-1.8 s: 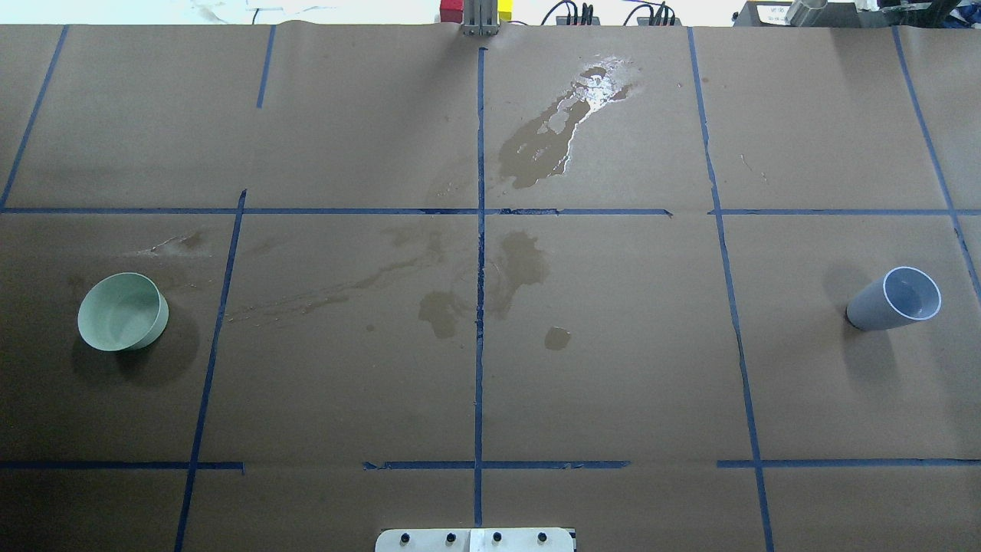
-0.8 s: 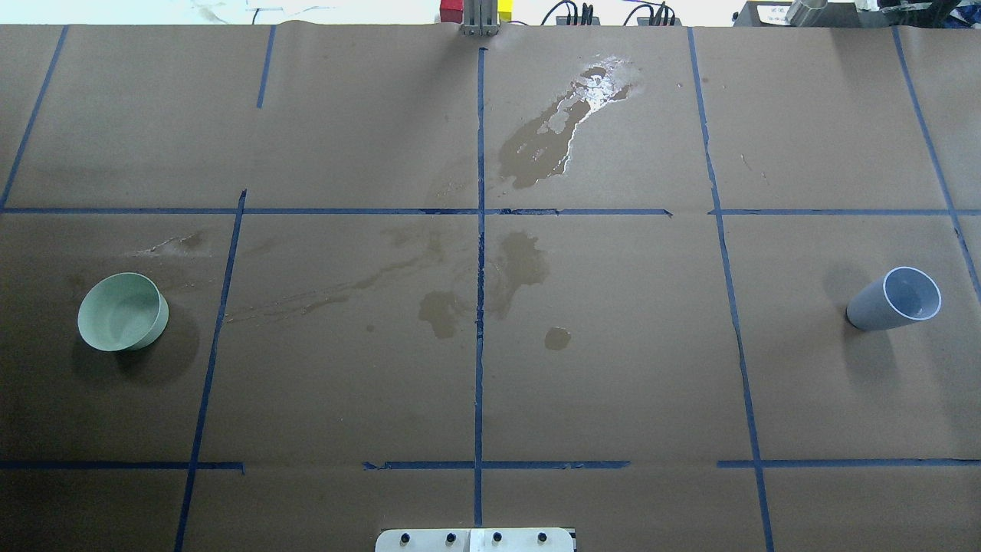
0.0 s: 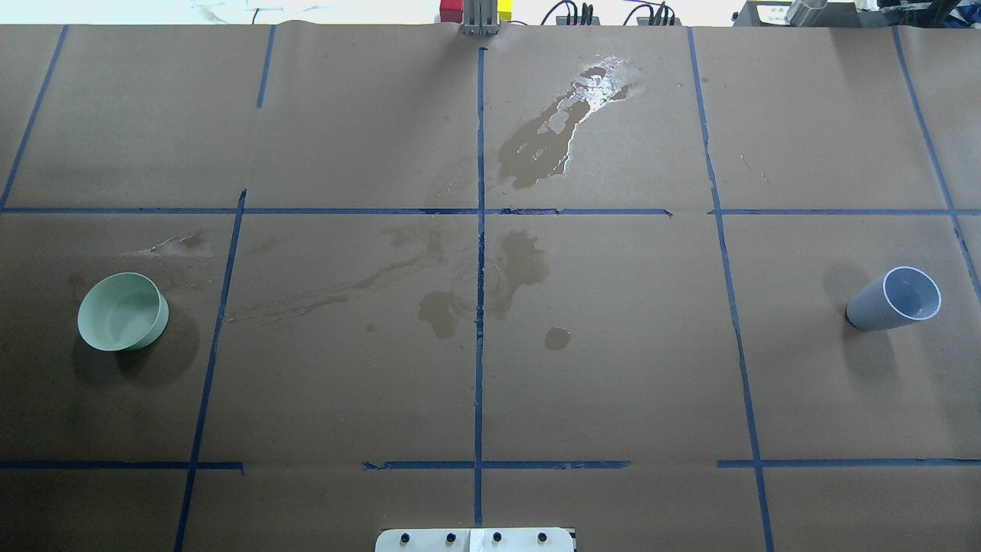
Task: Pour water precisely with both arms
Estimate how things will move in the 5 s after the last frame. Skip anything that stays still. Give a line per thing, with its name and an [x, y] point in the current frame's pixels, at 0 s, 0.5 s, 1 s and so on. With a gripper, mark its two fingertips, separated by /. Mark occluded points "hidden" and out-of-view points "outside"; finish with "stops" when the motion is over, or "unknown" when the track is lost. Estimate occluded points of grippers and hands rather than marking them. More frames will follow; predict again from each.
pale green bowl: [123, 313] [123, 313] [124, 313] [128, 314] [164, 297] [255, 260] [351, 276] [446, 293] [480, 299] stops
robot's left gripper: outside outside/[53, 266] [65, 310]/[116, 307] [94, 318]/[102, 317] [122, 312]/[124, 312] [216, 251]/[217, 251] [359, 262]/[361, 261] [441, 309]/[442, 308] [439, 312]/[452, 309] [373, 282]/[428, 273] [291, 262]/[350, 261]

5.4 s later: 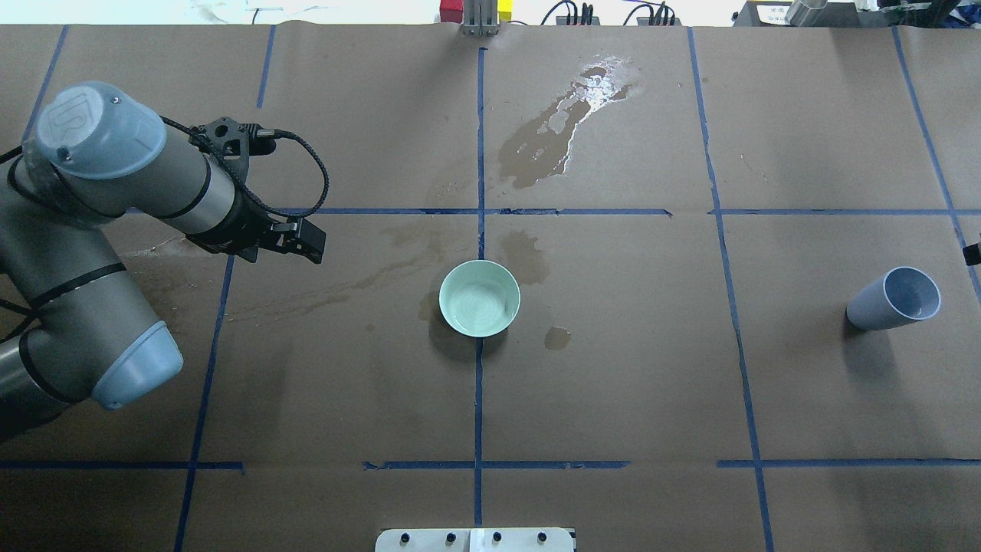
robot's right gripper: [963, 262]/outside [942, 301]/outside [934, 324]/outside [908, 326]/[967, 326] [875, 335]/[932, 335] [857, 334]/[913, 331] [844, 328]/[900, 323] [841, 326]/[897, 319] [844, 318]/[900, 312] [839, 305]/[895, 301] [843, 299]/[899, 296]

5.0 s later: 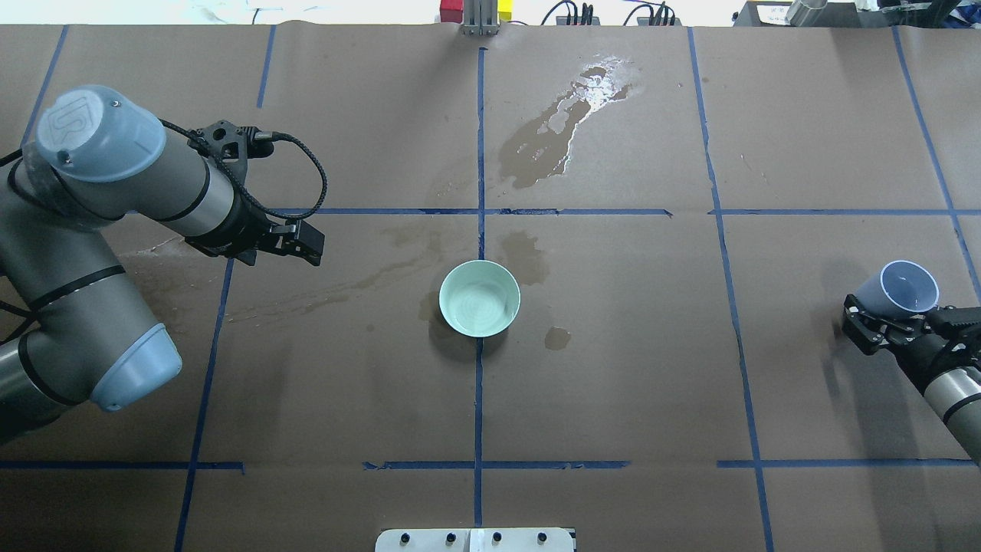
tall blue cup: [895, 293] [892, 287] [884, 274] [838, 253] [730, 227] [637, 231] [571, 241] [557, 251] [551, 255] [543, 258] [537, 260]
robot's right gripper: [842, 299]/[899, 296] [840, 293]/[886, 290] [832, 279]/[879, 273] [782, 254]/[832, 240] [689, 237]/[737, 222] [604, 236]/[651, 218] [552, 250]/[595, 231] [546, 259]/[586, 239] [546, 263]/[582, 240] [538, 261]/[570, 236] [536, 264]/[566, 238]

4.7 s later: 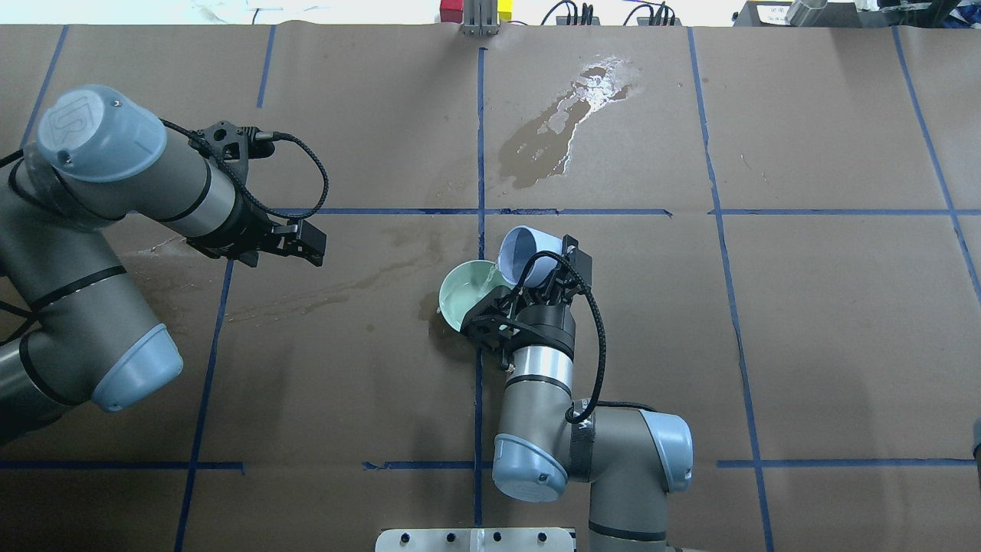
tall blue cup: [537, 258] [537, 261] [538, 261] [539, 261] [539, 261] [540, 261] [540, 260] [536, 256] [531, 251] [543, 242] [603, 237]
robot's right gripper: [536, 262]/[567, 237] [538, 264]/[566, 237] [538, 263]/[566, 237] [539, 263]/[566, 237] [540, 263]/[567, 237] [540, 263]/[568, 237] [541, 263]/[567, 236] [538, 260]/[565, 233] [531, 252]/[565, 226] [526, 249]/[571, 228] [567, 245]/[618, 235]

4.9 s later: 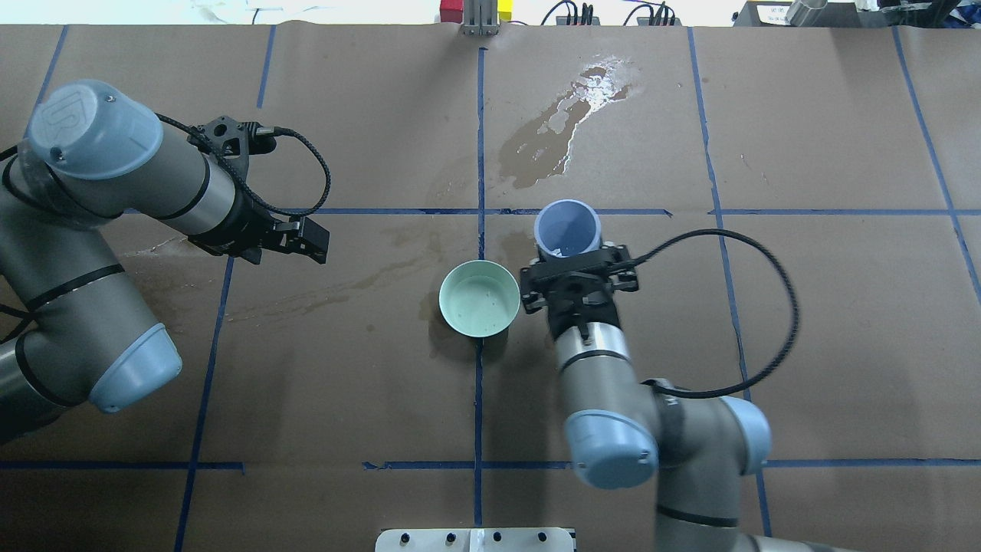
tall blue cup: [567, 236] [692, 238] [772, 242] [852, 247] [871, 244] [864, 243] [863, 244] [862, 247] stops
robot's right gripper: [543, 245]/[594, 233] [650, 246]/[701, 239] [767, 258]/[816, 251] [826, 259]/[873, 252] [817, 248]/[863, 242] [816, 250]/[862, 244] [816, 250]/[862, 244] [816, 251]/[865, 245] [816, 254]/[872, 247] [819, 255]/[874, 249] [816, 271]/[868, 263]

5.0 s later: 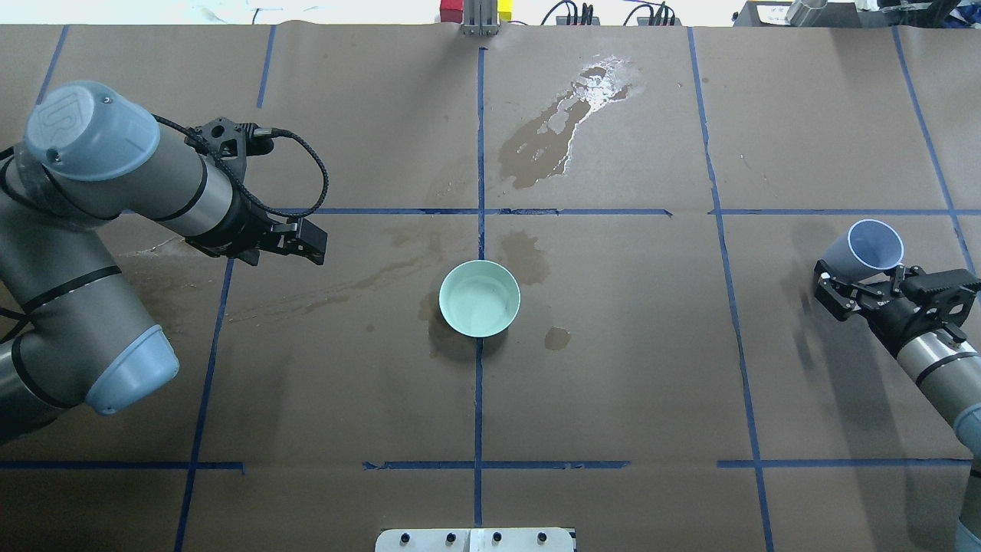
robot's left gripper: [259, 259]/[319, 258] [259, 259]/[319, 258] [260, 258]/[320, 258] [262, 259]/[323, 256] [265, 259]/[325, 255] [266, 259]/[326, 255] [272, 257]/[333, 252] [303, 262]/[363, 254] [352, 276]/[411, 263] [400, 299]/[456, 283] [412, 313]/[465, 298]
robot's right gripper: [817, 272]/[869, 264] [848, 300]/[899, 290] [910, 321]/[960, 308] [942, 328]/outside outside outside outside outside outside outside outside

